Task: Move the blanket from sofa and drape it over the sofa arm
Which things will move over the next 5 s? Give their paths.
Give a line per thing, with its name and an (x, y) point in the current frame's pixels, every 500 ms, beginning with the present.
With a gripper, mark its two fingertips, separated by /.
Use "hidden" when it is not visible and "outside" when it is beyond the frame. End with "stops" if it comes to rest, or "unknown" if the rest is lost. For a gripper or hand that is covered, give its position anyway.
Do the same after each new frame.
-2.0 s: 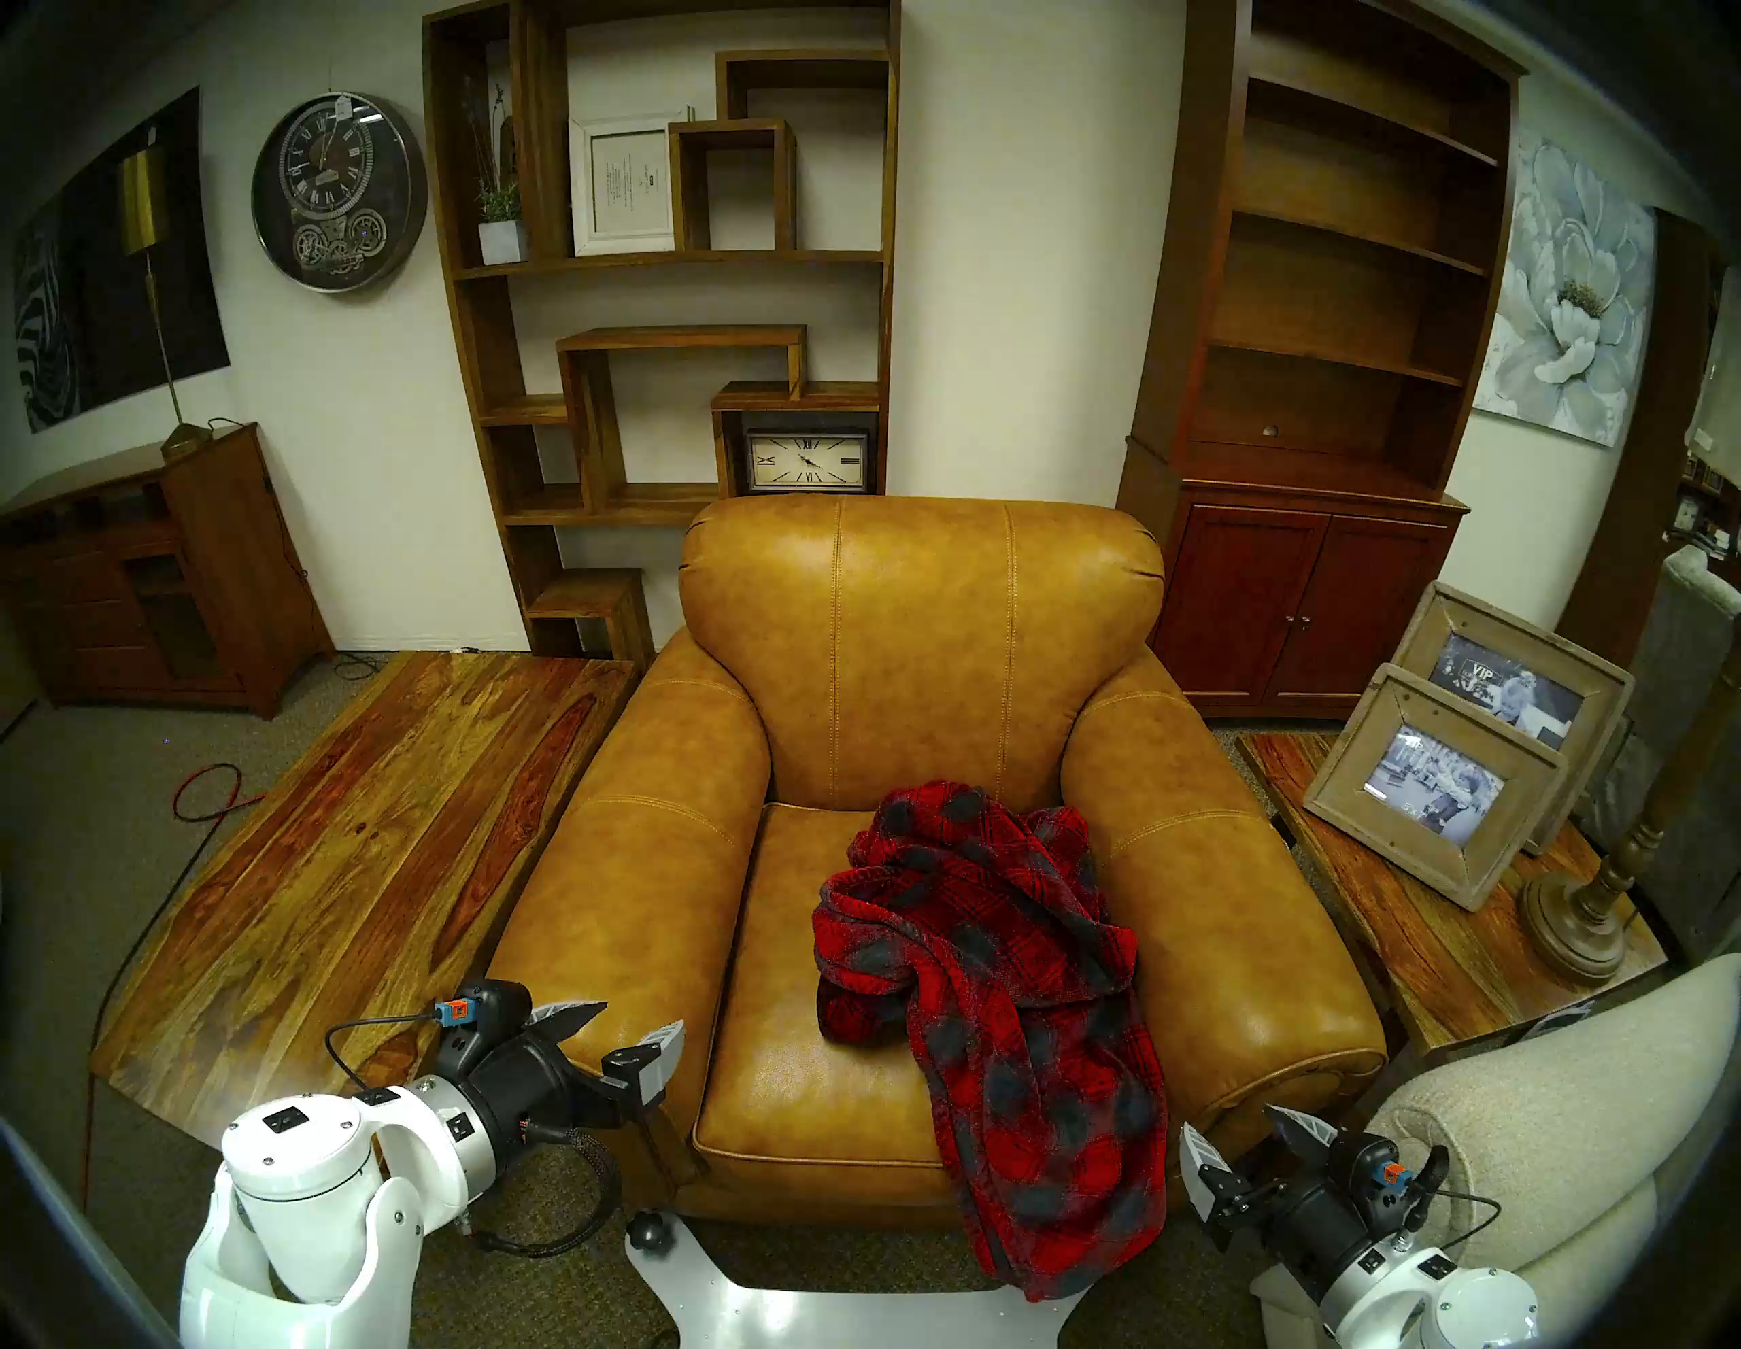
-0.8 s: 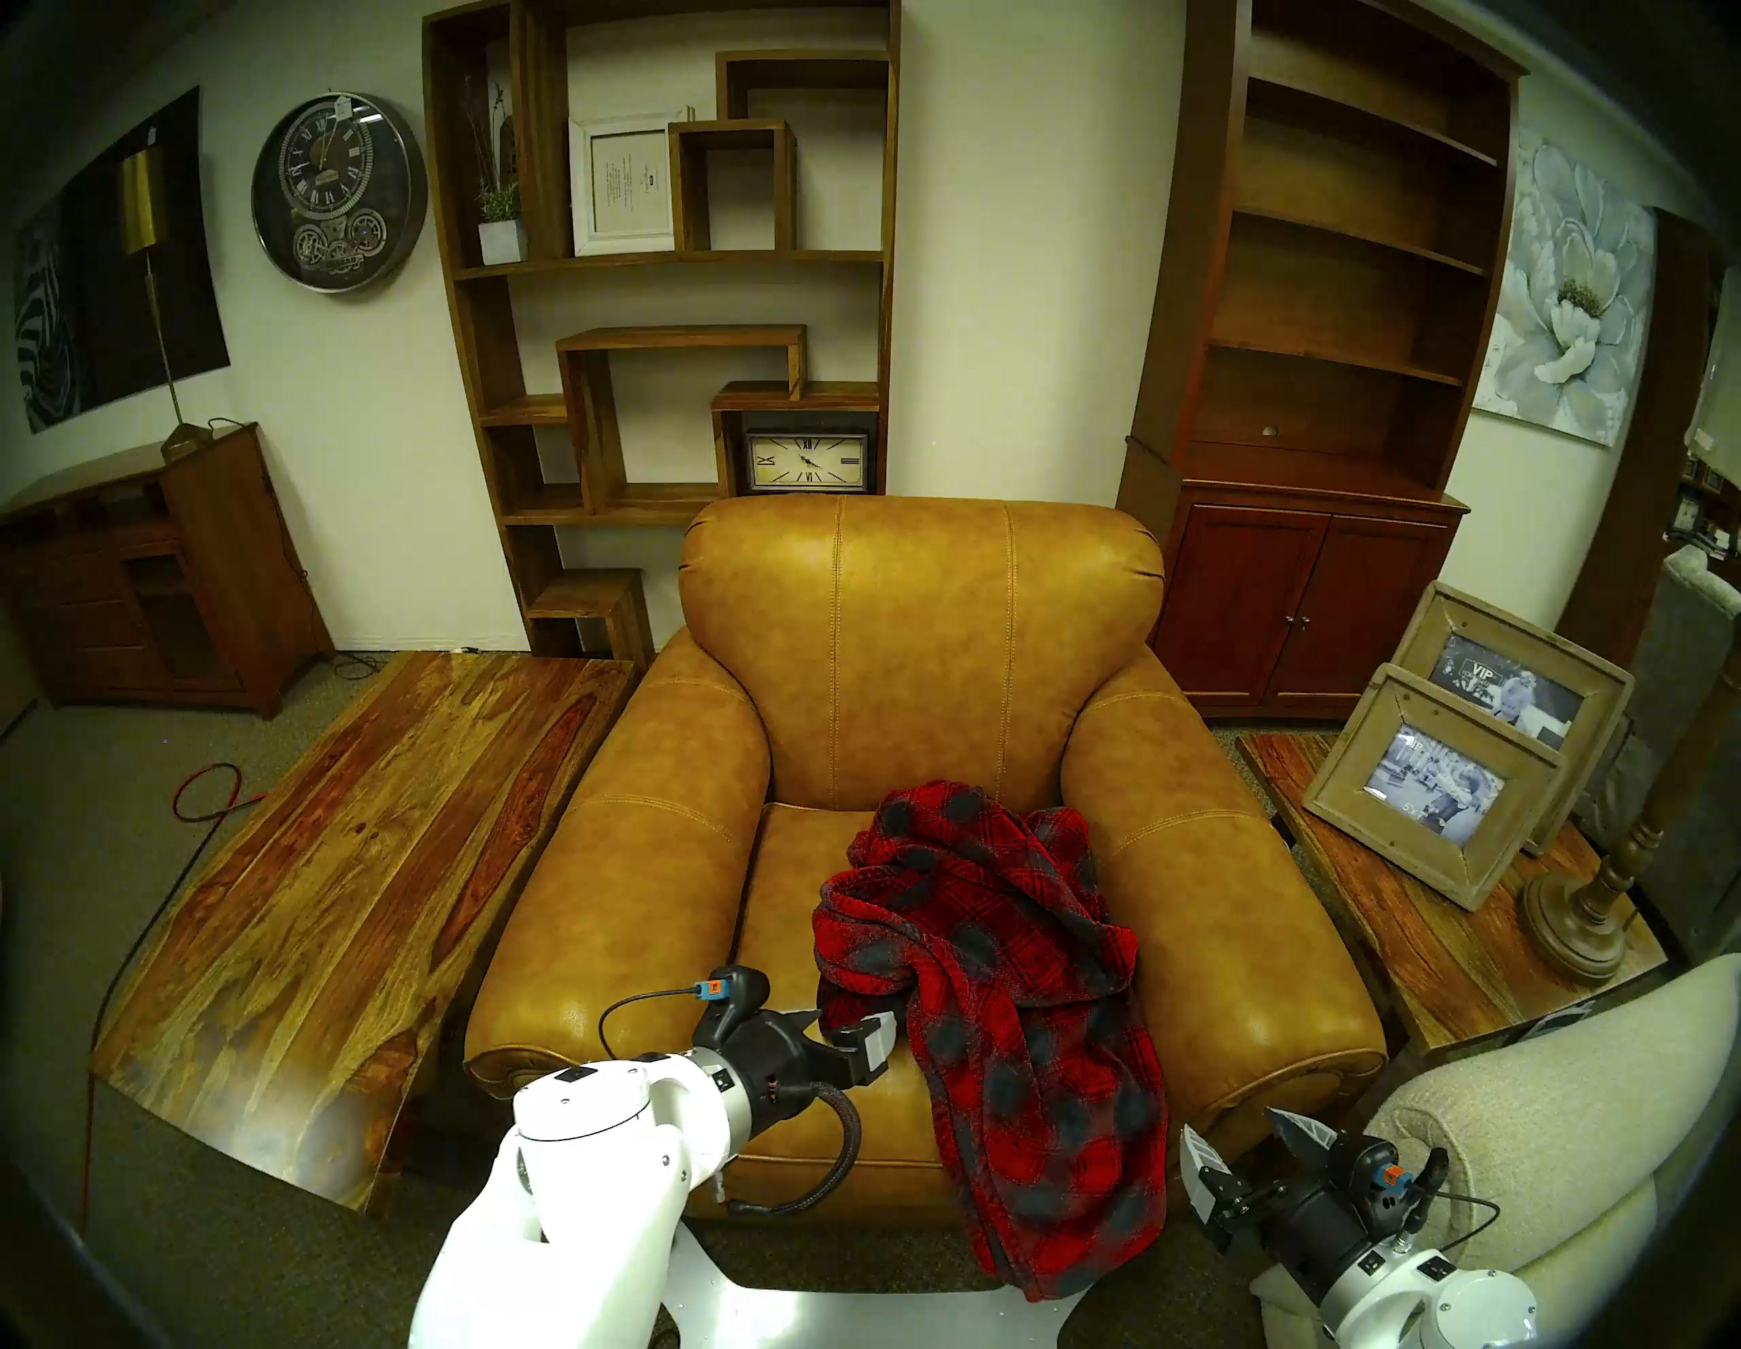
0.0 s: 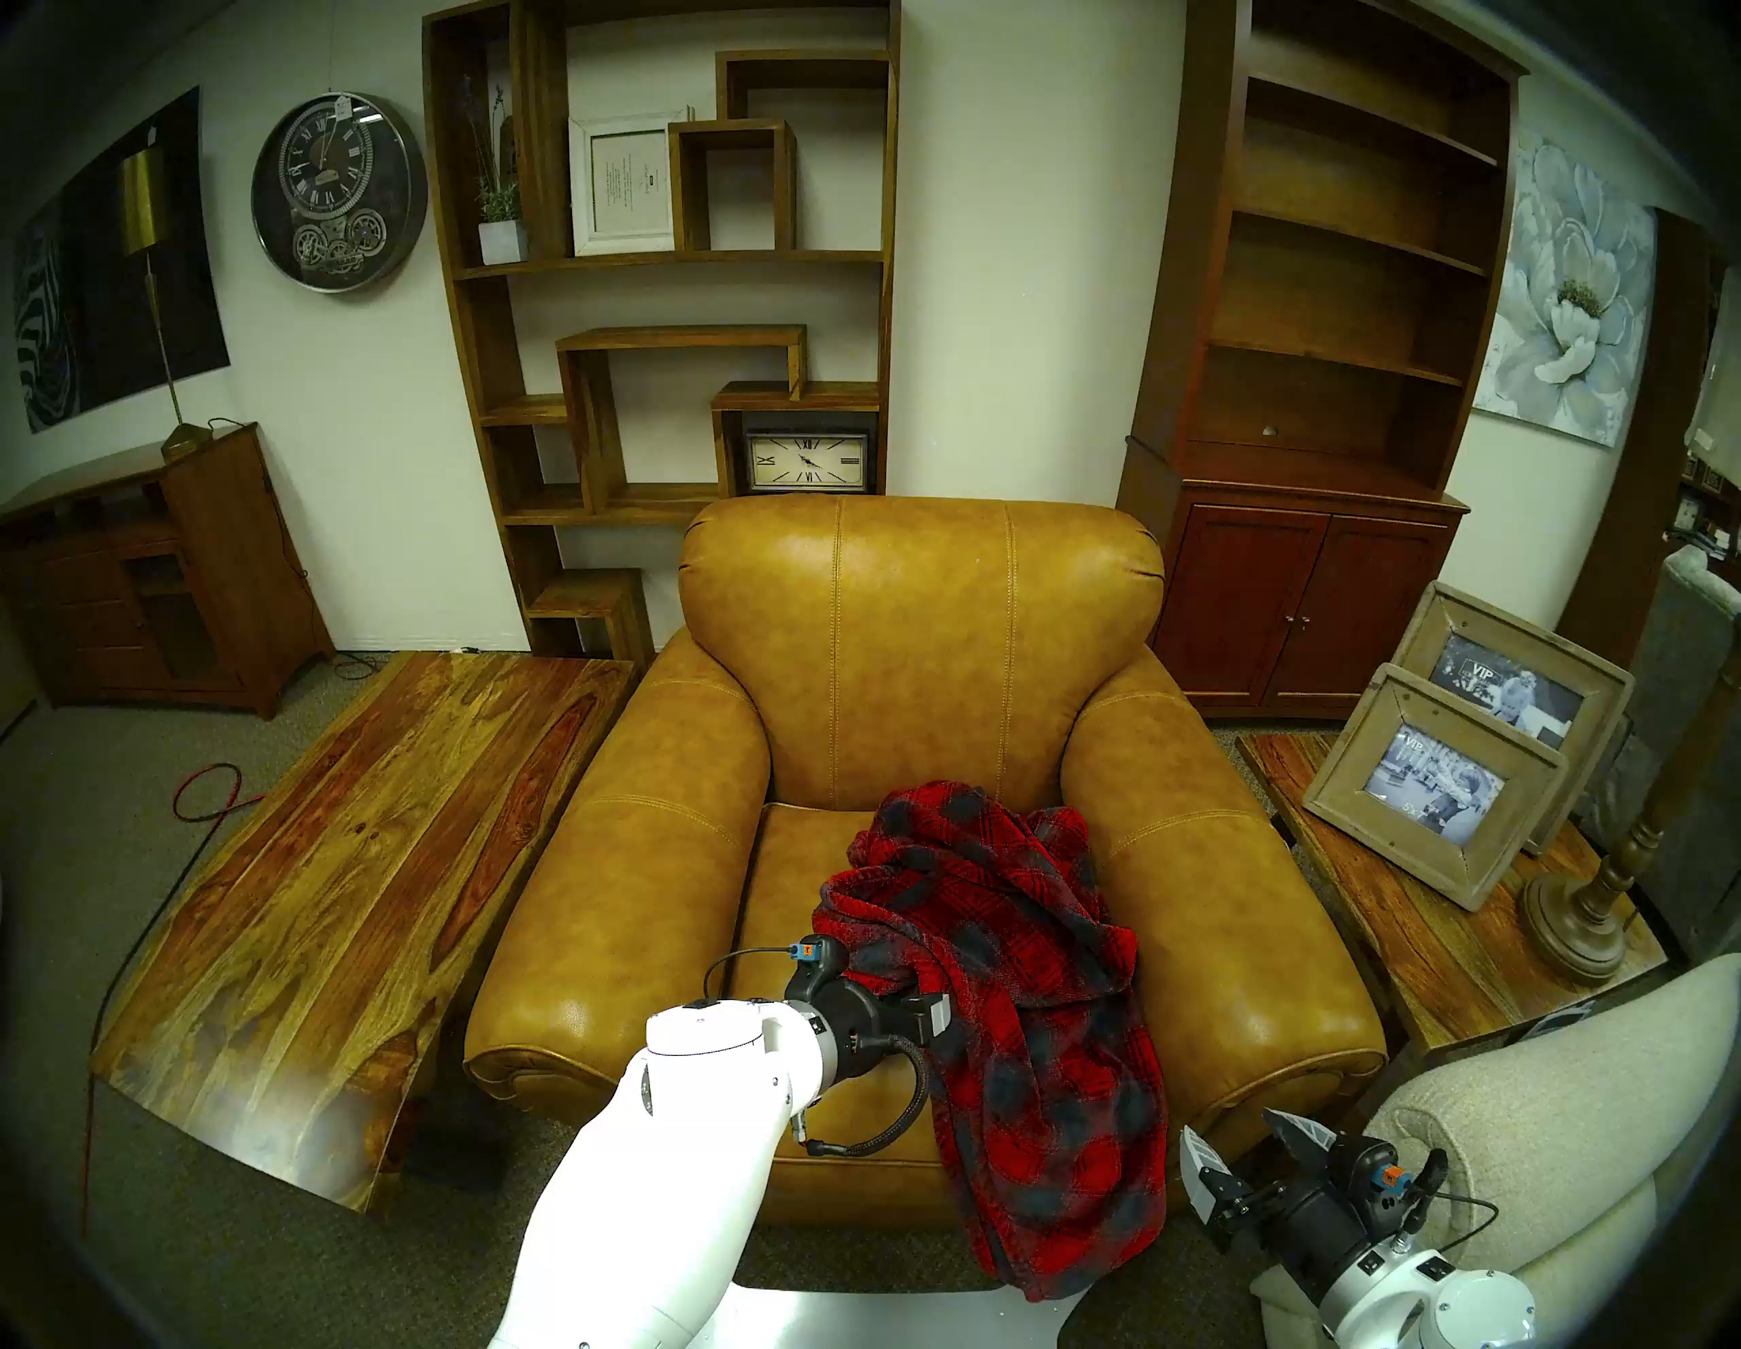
red and black plaid blanket: (1001, 1012) (1001, 1012) (1001, 1012) (1005, 1012) (1009, 1012) (972, 981) (878, 926) (786, 881) (732, 846) (690, 832) (666, 850)
robot's left gripper: (879, 997)/(947, 998) (909, 985)/(976, 988) (925, 960)/(992, 962) (922, 964)/(987, 964) (954, 957)/(960, 957) (902, 824)/(907, 823) (779, 737)/(783, 736) (650, 693)/(655, 692) (539, 669)/(544, 667) (461, 690)/(466, 689) (417, 775)/(422, 774)

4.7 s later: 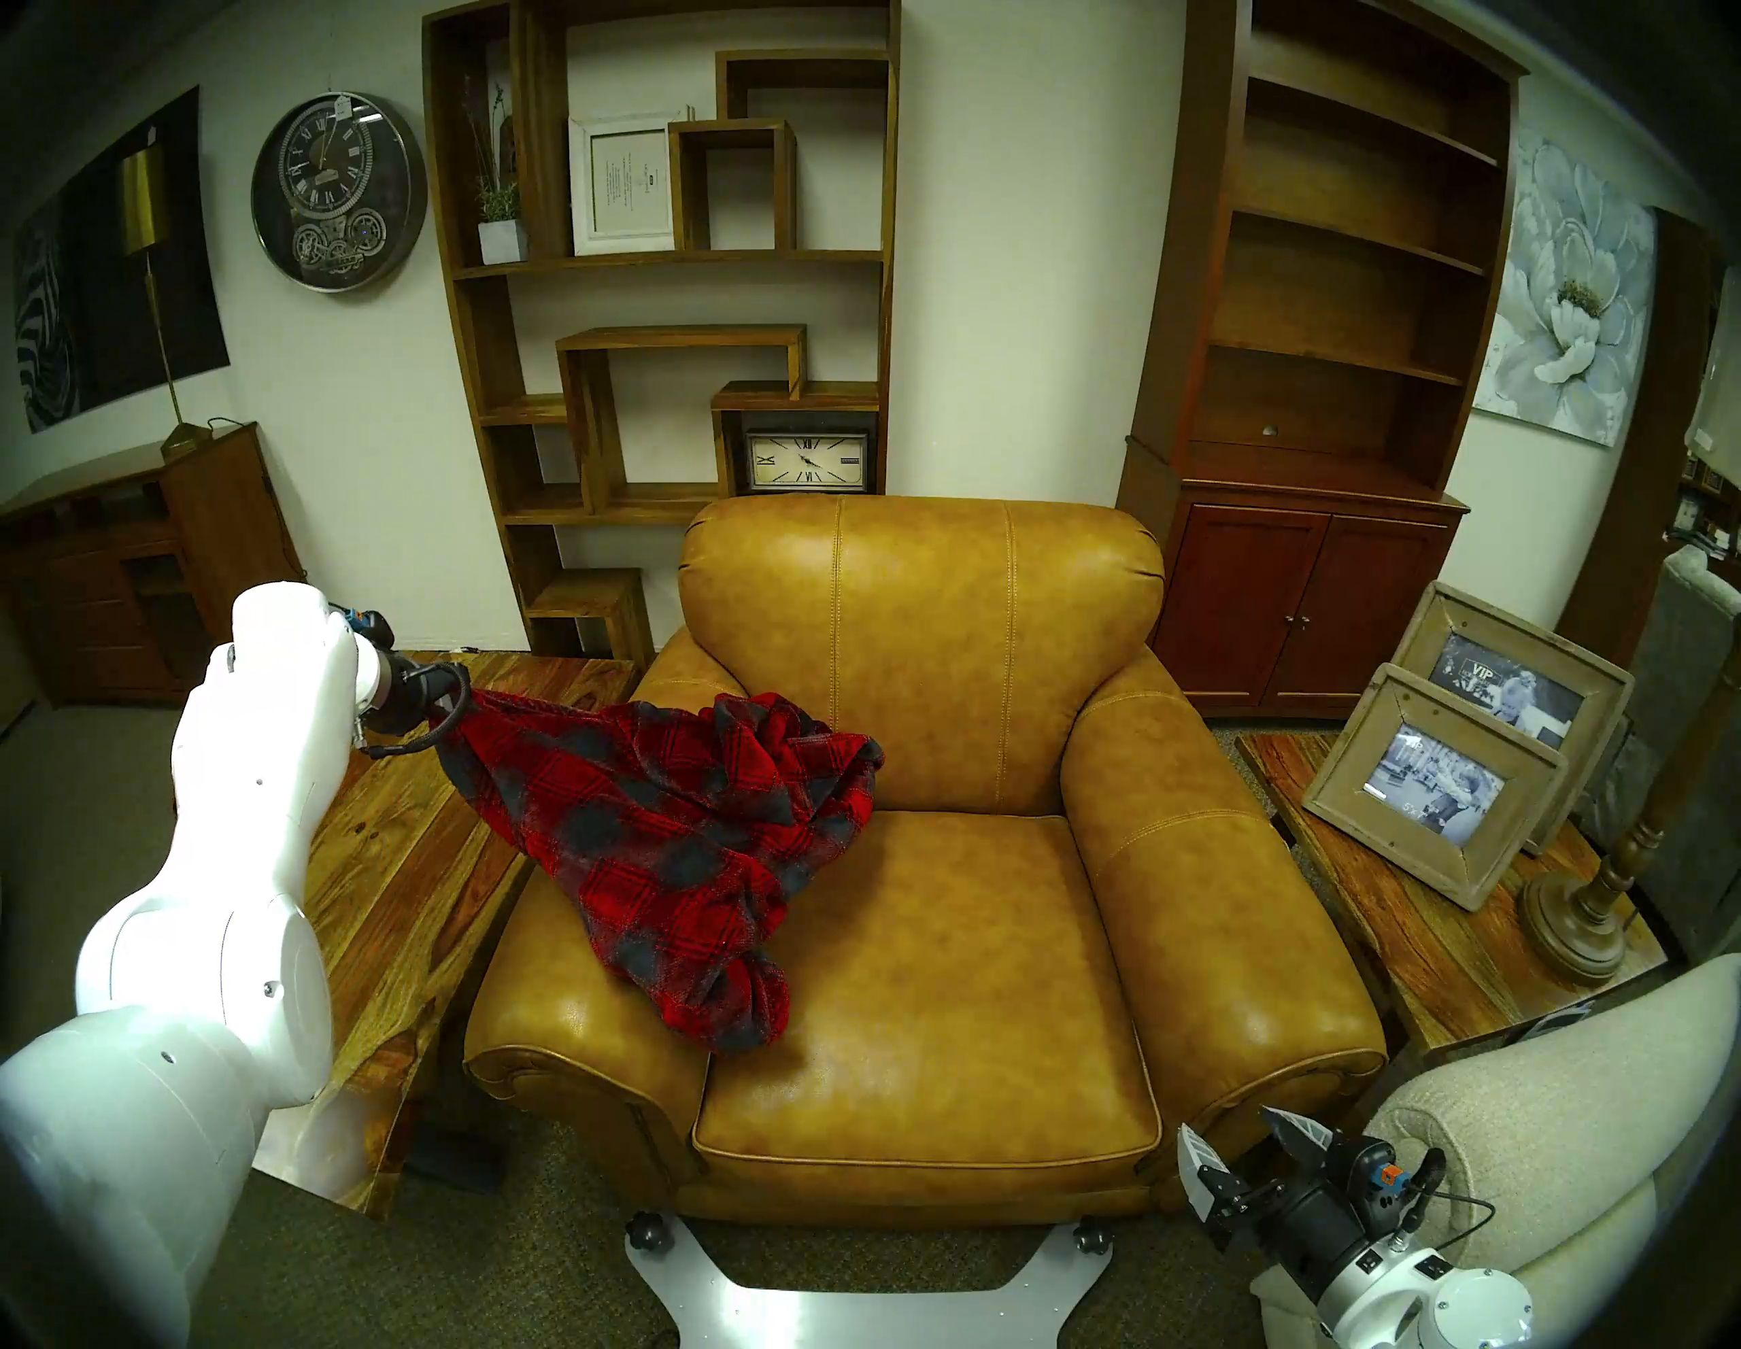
red and black plaid blanket: (677, 832) (659, 862) (640, 892) (632, 908) (627, 922) (624, 934) (645, 944) (670, 955) stops
robot's left gripper: (443, 711)/(448, 709) (403, 808)/(408, 807) (378, 897)/(383, 896) (335, 924)/(339, 924) (321, 912)/(365, 915) (329, 803)/(386, 804) (451, 729)/(496, 733) (603, 752)/(637, 764) (723, 818)/(748, 840) (764, 866)/(786, 901) (770, 909)/(796, 951)

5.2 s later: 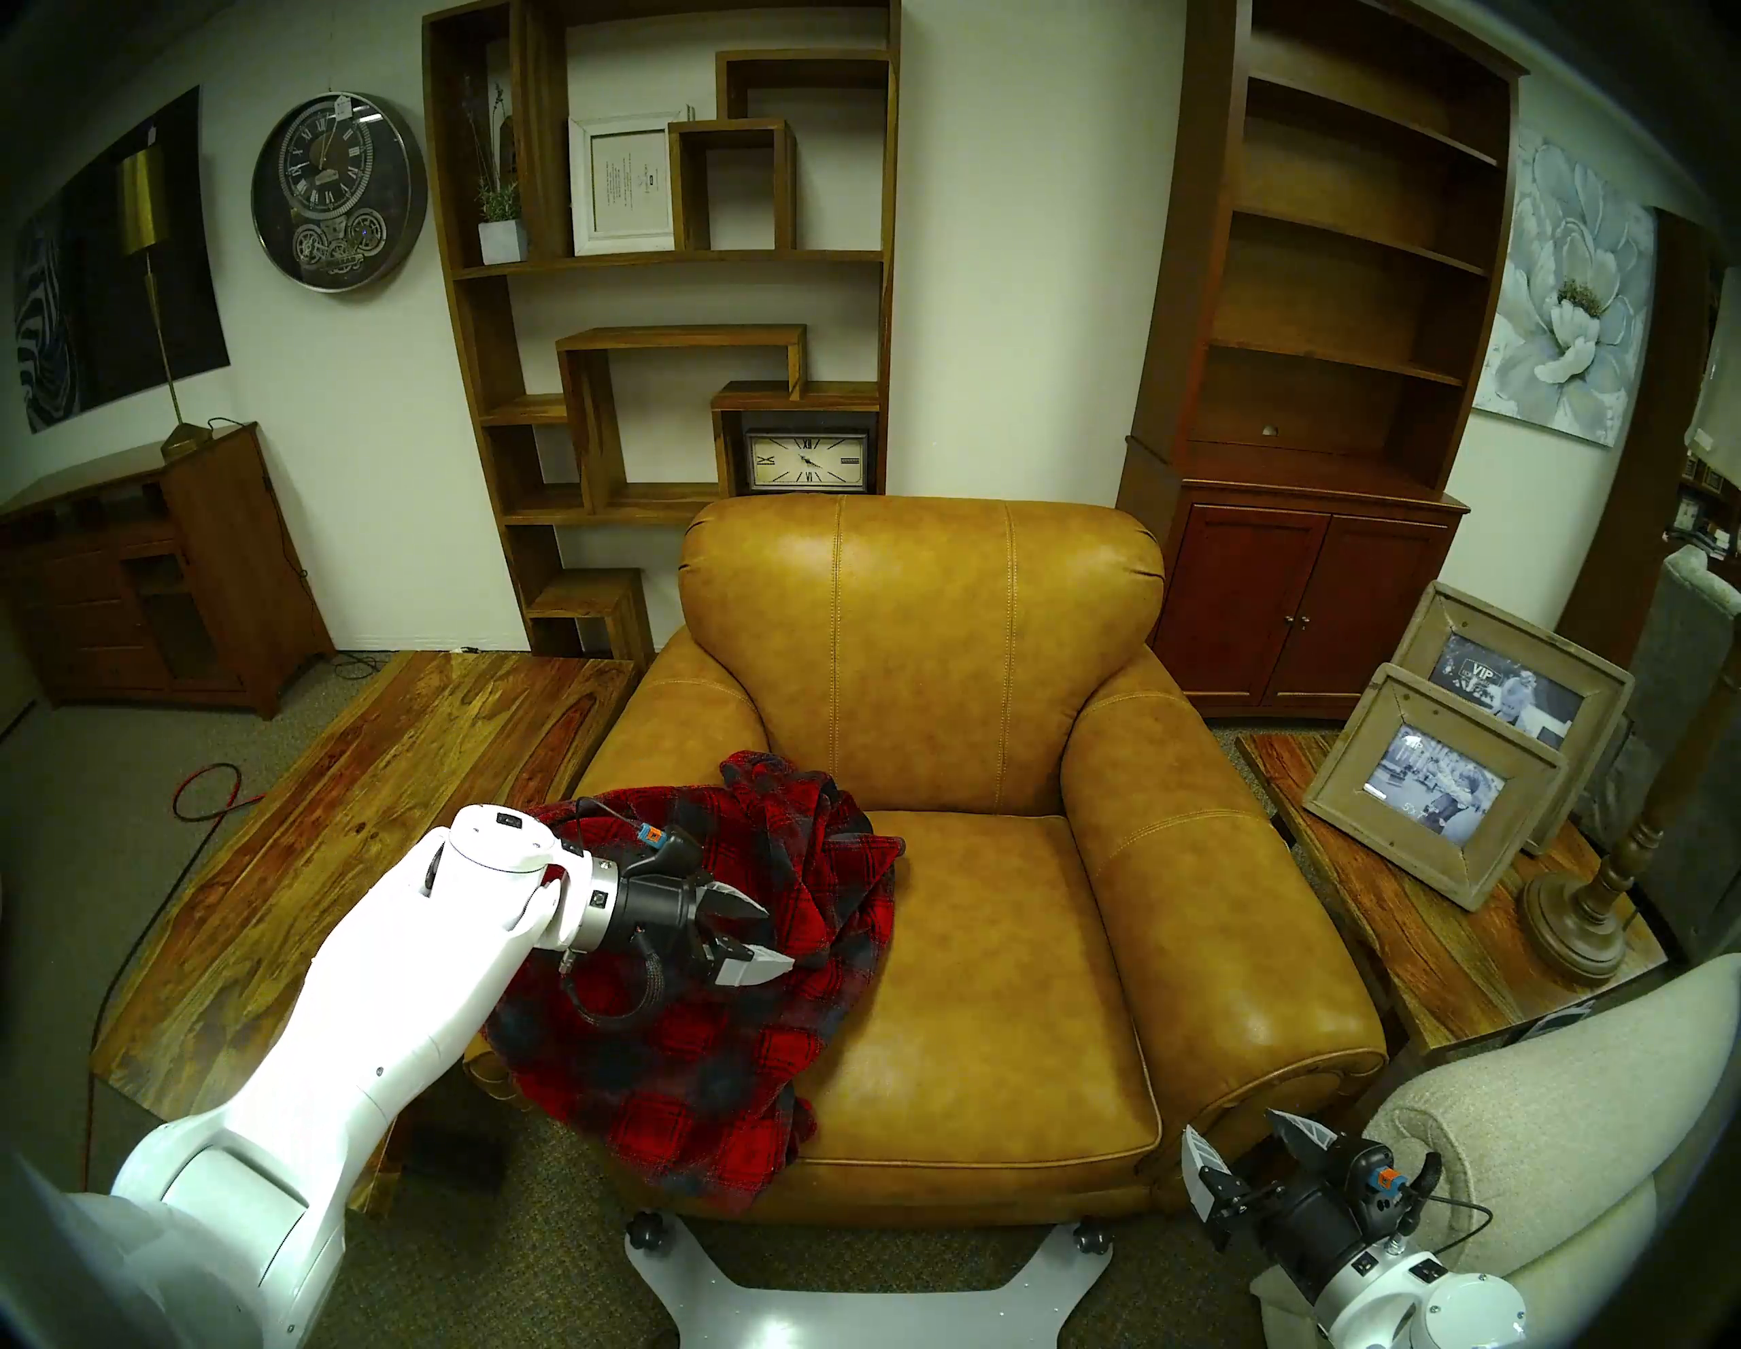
robot's left gripper: (767, 918)/(794, 963) (763, 926)/(794, 976) (754, 968)/(790, 1023) (731, 981)/(775, 1034) (732, 977)/(784, 1030) (691, 975)/(754, 1021) (666, 888)/(744, 921) (604, 850)/(695, 861) (584, 870)/(672, 860) (592, 868)/(677, 853) (561, 841)/(648, 816)

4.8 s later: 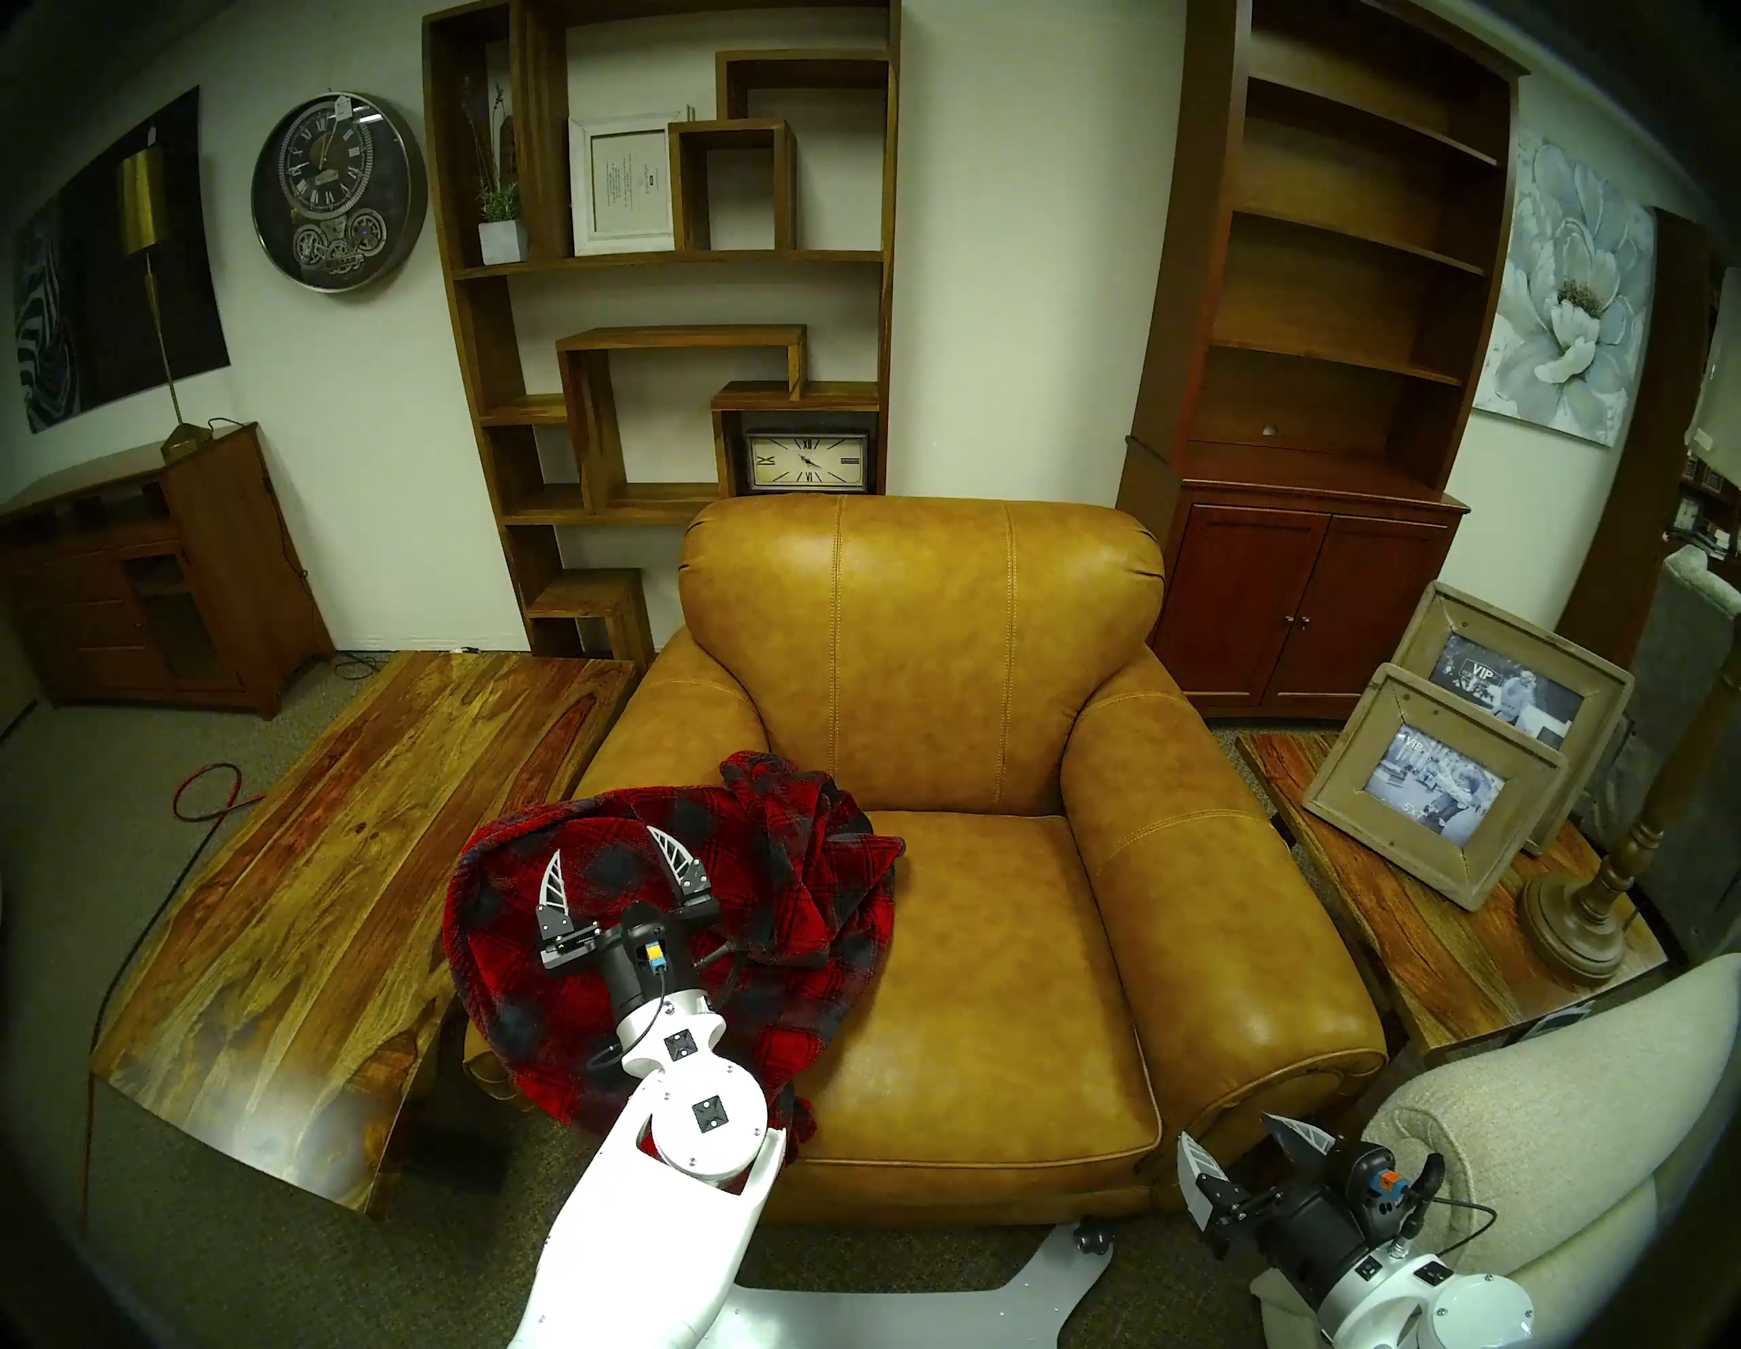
red and black plaid blanket: (675, 957) (675, 957) (675, 957) (675, 957) (675, 957) (675, 957) (675, 957) (675, 957) (676, 952) (664, 945) (641, 939)
robot's left gripper: (562, 850)/(648, 827) (556, 845)/(641, 812) (703, 861)/(784, 842) (720, 898)/(799, 886) (752, 902)/(831, 906) (742, 910)/(818, 914) (725, 941)/(796, 944) (723, 925)/(789, 923) (744, 879)/(752, 879) (627, 746)/(636, 747) (517, 764)/(525, 768)

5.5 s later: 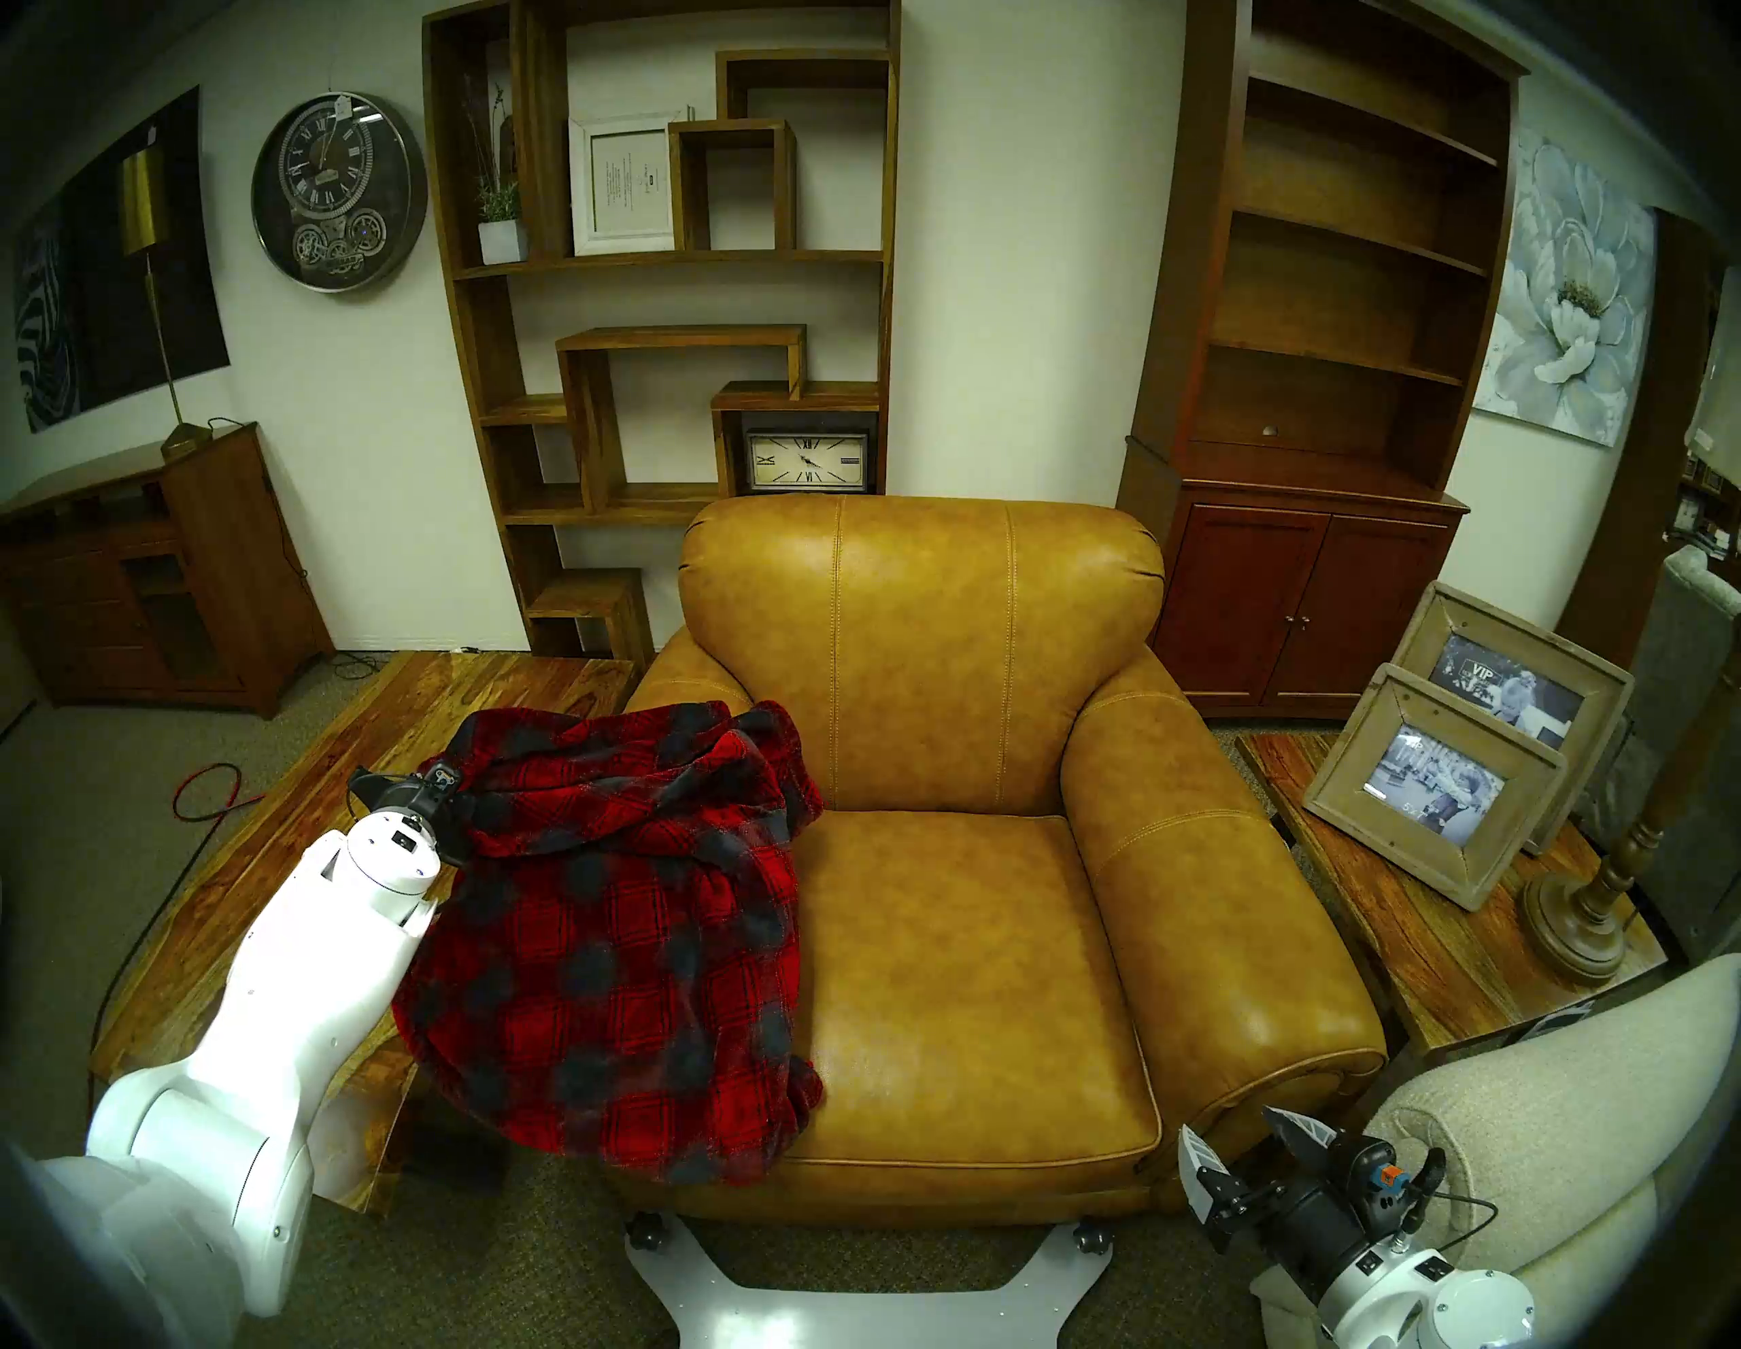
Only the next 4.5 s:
robot's left gripper: (430, 781)/(438, 786) (406, 806)/(412, 812) (387, 819)/(397, 827) (363, 728)/(428, 757) (385, 704)/(460, 723) (443, 723)/(525, 731) (608, 854)/(686, 864) (629, 882)/(709, 889) (690, 926)/(765, 936) (673, 924)/(749, 935)

